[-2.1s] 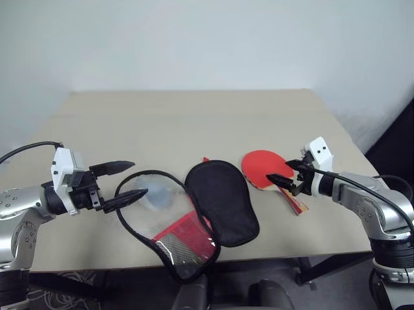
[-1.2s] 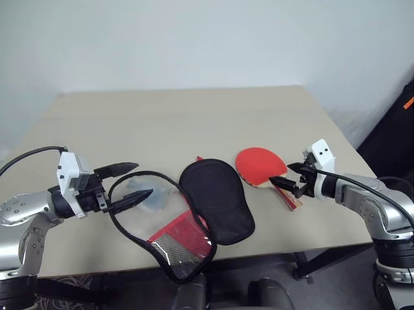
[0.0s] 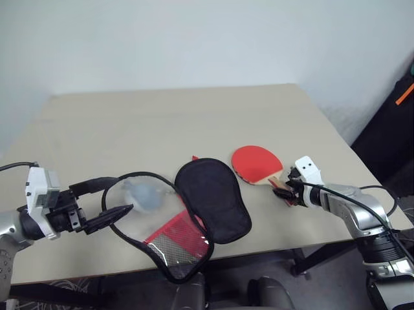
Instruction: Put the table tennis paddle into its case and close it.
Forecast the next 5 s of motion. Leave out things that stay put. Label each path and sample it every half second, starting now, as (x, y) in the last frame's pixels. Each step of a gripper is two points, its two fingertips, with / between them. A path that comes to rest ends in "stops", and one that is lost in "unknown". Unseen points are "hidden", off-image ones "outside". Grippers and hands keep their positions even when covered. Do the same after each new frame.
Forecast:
red table tennis paddle: (261, 171) (265, 162) (232, 160) (209, 178) (202, 186) (199, 185) (197, 184) (195, 183) (195, 186) (195, 189) (195, 191)
red and black paddle case: (178, 216) (172, 214) (166, 219) (167, 218) (167, 218) (165, 218) stops
blue and white plush keychain: (144, 195) (138, 195) (132, 199) (133, 198) (132, 198) (130, 198) stops
left gripper: (119, 179)/(134, 206) (113, 181)/(127, 207) (114, 179)/(129, 205) (116, 179)/(131, 204) (119, 178)/(134, 204) (122, 178)/(137, 204) (122, 179)/(137, 204) (122, 180)/(137, 205) (119, 179)/(134, 204) (115, 179)/(131, 203) (104, 190)/(117, 211)
right gripper: (285, 182)/(272, 190) (283, 177)/(274, 181) (257, 176)/(246, 181) (236, 192)/(227, 198) (228, 198)/(219, 204) (223, 195)/(215, 201) (220, 194)/(212, 201) (217, 193)/(208, 200) (230, 181)/(220, 191) (247, 166)/(234, 180) (259, 157)/(246, 176)

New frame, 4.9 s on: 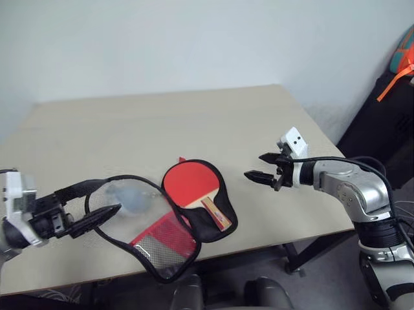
red and black paddle case: (162, 218) (161, 218) (160, 219) (160, 220) (160, 220) (191, 200) (197, 201) (197, 201) (197, 201) (200, 200) (204, 198)
blue and white plush keychain: (127, 200) (127, 200) (126, 201) (125, 201) (125, 201) (127, 201) (127, 201) (127, 201) (127, 201) (131, 201) (136, 198)
left gripper: (107, 180)/(122, 205) (93, 229)/(97, 236) (110, 248)/(115, 250) (115, 251)/(119, 253) (131, 248)/(134, 251) (188, 209)/(191, 212) (205, 204)/(207, 208) (189, 226)/(191, 228) (190, 234)/(193, 237) (201, 218)/(202, 221) (206, 211)/(208, 214)
right gripper: (258, 157)/(243, 173) (262, 160)/(258, 187) (261, 157)/(258, 185) (261, 160)/(259, 190) (262, 168)/(263, 201) (263, 166)/(267, 200) (264, 165)/(269, 201) (262, 155)/(263, 189) (260, 156)/(261, 191) (258, 158)/(259, 192) (257, 159)/(257, 193)

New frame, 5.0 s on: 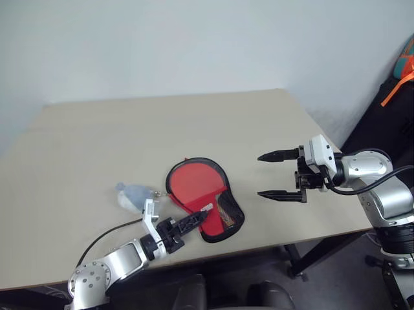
red table tennis paddle: (202, 190) (198, 191) (196, 192) (200, 191) (201, 191) (199, 192) (201, 197) (206, 203) (208, 211) (207, 221) (205, 225)
red and black paddle case: (204, 198) (201, 201) (199, 201) (202, 200) (203, 199) (202, 200) (204, 206) (209, 212) (212, 221) (210, 233) (208, 241)
blue and white plush keychain: (136, 198) (131, 201) (129, 202) (134, 200) (135, 199) (133, 201) (134, 200) (140, 199) (146, 199) (148, 201) (148, 203)
left gripper: (206, 211)/(208, 214) (201, 214)/(203, 217) (192, 220)/(192, 226) (201, 211)/(194, 227) (206, 207)/(197, 223) (204, 212)/(196, 224) (205, 227)/(201, 231) (210, 238)/(206, 242) (213, 248)/(208, 251) (205, 263)/(201, 265) (203, 269)/(198, 271)
right gripper: (257, 159)/(257, 193) (256, 160)/(256, 193) (255, 160)/(255, 194) (254, 164)/(253, 198) (252, 163)/(252, 197) (252, 163)/(250, 196) (250, 162)/(248, 195) (248, 161)/(246, 195) (245, 163)/(243, 196) stops

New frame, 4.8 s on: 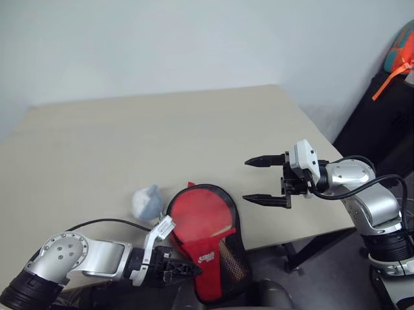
left gripper: (202, 271)/(198, 272) (203, 267)/(197, 269) (184, 232)/(187, 243) (164, 195)/(175, 214) (144, 187)/(161, 206) (128, 182)/(147, 198) (118, 180)/(138, 196) (124, 188)/(144, 201) (130, 190)/(150, 203) (135, 191)/(155, 203) (138, 194)/(154, 201)
right gripper: (244, 163)/(242, 197) (244, 163)/(241, 197) (241, 164)/(239, 197) (239, 165)/(236, 196) (235, 164)/(232, 193) (223, 169)/(219, 195) (206, 181)/(202, 196) (194, 191)/(191, 197) (189, 200)/(187, 202) (188, 204)/(186, 207) (187, 205)/(185, 208)

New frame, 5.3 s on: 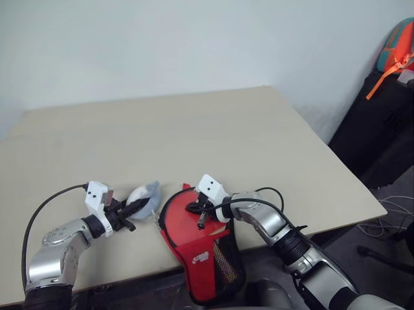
blue and white plush keychain: (144, 201) (153, 194) (159, 196) (155, 197) (147, 194) (148, 176) (166, 164) (188, 161) (203, 173) (202, 182) (197, 185)
left gripper: (140, 196)/(150, 198) (151, 191)/(160, 192) (155, 191)/(164, 194) (150, 192)/(160, 196) (143, 188)/(153, 192) (144, 170)/(153, 173) (164, 160)/(171, 162) (185, 156)/(192, 159) (200, 166)/(205, 175) (204, 172)/(206, 188) (195, 168)/(197, 191)
right gripper: (187, 205)/(185, 208) (186, 209)/(184, 212) (184, 211)/(182, 214) (182, 214)/(180, 216) (181, 215)/(179, 218) (181, 215)/(179, 218) (181, 215)/(179, 218) (179, 216)/(177, 219) (178, 217)/(176, 220) (178, 218)/(176, 221) (176, 220)/(174, 222)

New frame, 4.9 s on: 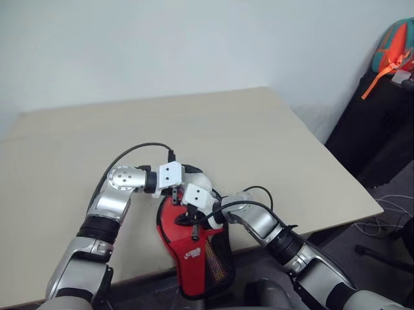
blue and white plush keychain: (197, 185) (196, 186) (196, 186) (196, 186) (195, 186) (196, 186) (196, 186) (195, 186) (200, 183) (215, 177) (241, 180)
left gripper: (202, 171)/(204, 192) (164, 155)/(168, 186) (160, 183)/(166, 203) (179, 209)/(180, 211) (190, 209)/(191, 212) (194, 208)/(195, 211) (196, 208)/(197, 211) stops
right gripper: (176, 220)/(174, 222) (176, 220)/(174, 223) (199, 211)/(197, 214) (220, 196)/(218, 209) (218, 177)/(213, 204) (206, 174)/(198, 198) (198, 174)/(188, 196) (197, 178)/(190, 194) (202, 178)/(198, 186) (217, 173)/(213, 178) (245, 173)/(241, 180)

